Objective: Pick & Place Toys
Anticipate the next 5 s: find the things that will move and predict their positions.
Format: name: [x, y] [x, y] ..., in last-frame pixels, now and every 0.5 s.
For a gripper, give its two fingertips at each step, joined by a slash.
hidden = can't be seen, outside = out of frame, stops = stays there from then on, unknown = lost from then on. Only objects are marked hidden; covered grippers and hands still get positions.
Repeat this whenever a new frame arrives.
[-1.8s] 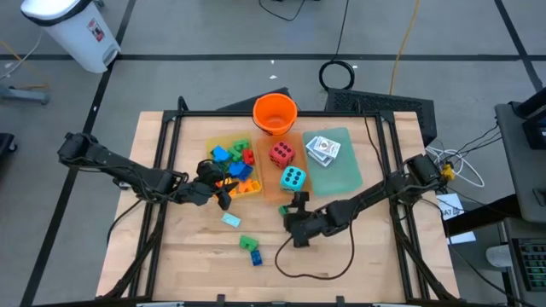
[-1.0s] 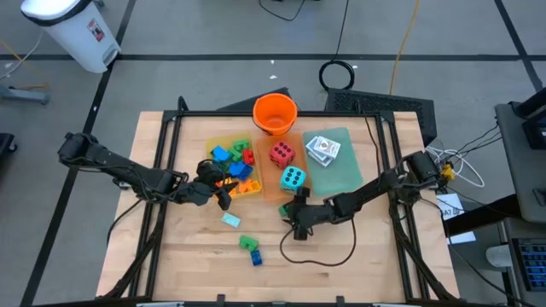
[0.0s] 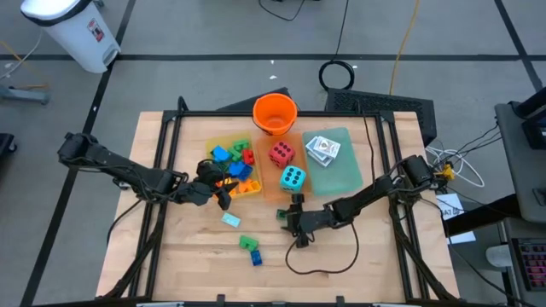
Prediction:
small green block: [282, 215] [285, 225] [288, 231] [287, 228] [286, 219] [285, 211] [282, 204] [277, 197] [253, 178] [229, 168] hidden
robot's left gripper: [233, 175]/[239, 183] [233, 175]/[239, 183] [233, 175]/[239, 183] [233, 175]/[239, 182] [237, 176]/[242, 183] [269, 190]/[272, 201] [287, 199]/[290, 212] [289, 201]/[290, 205] [260, 174]/[262, 178] [227, 169]/[232, 172] [227, 171]/[237, 180]
robot's right gripper: [282, 226]/[281, 215] [288, 247]/[285, 234] [287, 243]/[285, 224] [287, 241]/[286, 228] [286, 237]/[285, 231] [282, 209]/[283, 203] [279, 203]/[281, 197] [279, 206]/[281, 198] [289, 215]/[290, 205] [292, 210]/[294, 201] [292, 210]/[294, 201]

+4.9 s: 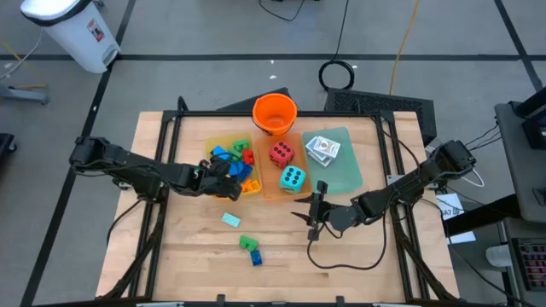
light blue flat block: [230, 220] [230, 220] hidden hidden hidden hidden [238, 181] [233, 174] [230, 168] [229, 166] [227, 164]
robot's left gripper: [228, 172]/[237, 178] [239, 191]/[243, 205] [236, 218]/[234, 236] [231, 211]/[230, 227] [231, 220]/[231, 228] [241, 218]/[241, 225] [241, 191]/[242, 199] [231, 170]/[234, 177] [225, 164]/[234, 175] [241, 180]/[246, 197] [250, 226]/[246, 246]

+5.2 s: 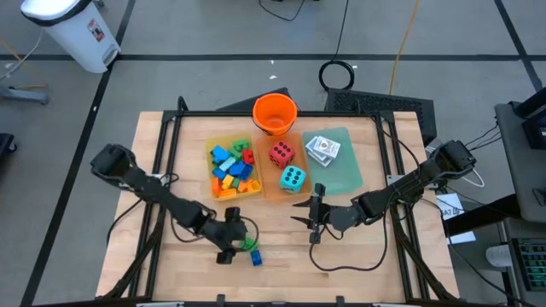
green arch block: [248, 243] [250, 243] [253, 240] [254, 240] [255, 239] [253, 221] [245, 189] [231, 155] hidden hidden [245, 159]
robot's left gripper: [248, 232]/[245, 250] [247, 232]/[245, 246] [250, 232]/[248, 244] [255, 230]/[253, 246] [256, 230]/[253, 243] [261, 228]/[259, 238] [249, 186]/[251, 196] [235, 154]/[242, 161] [234, 156]/[246, 168] [238, 160]/[248, 174] [259, 213]/[256, 234]

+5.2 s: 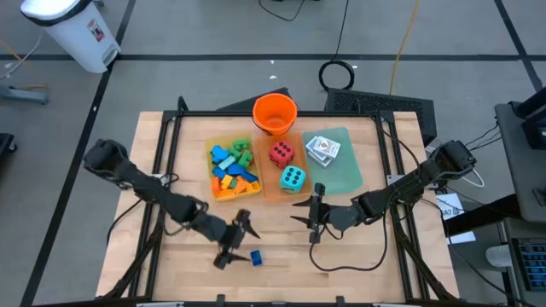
dark blue block: [256, 258] [257, 254] [259, 248] [257, 222] [247, 183] [237, 173] [240, 181] [241, 187] stops
robot's left gripper: [260, 236]/[251, 258] [262, 252]/[252, 271] [267, 239]/[261, 256] [269, 231]/[268, 238] [254, 175]/[256, 183] [240, 170]/[244, 176] [241, 164]/[250, 179] [231, 159]/[234, 178] [173, 145]/[164, 166] [209, 166]/[205, 185] [214, 173]/[210, 194]
robot's right gripper: [291, 214]/[292, 205] [290, 214]/[292, 205] [290, 214]/[291, 205] [290, 214]/[291, 206] [290, 214]/[291, 206] [290, 214]/[291, 206] [290, 214]/[291, 205] [290, 214]/[291, 206] [332, 223]/[330, 213] [350, 225]/[347, 215] [353, 198]/[351, 190]

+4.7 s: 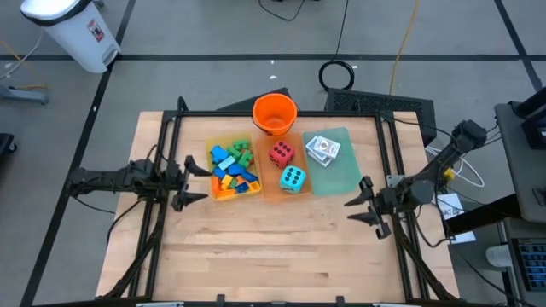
robot's right gripper: [348, 216]/[345, 207] [356, 191]/[355, 182] [349, 196]/[348, 188] [347, 205]/[345, 196] stops

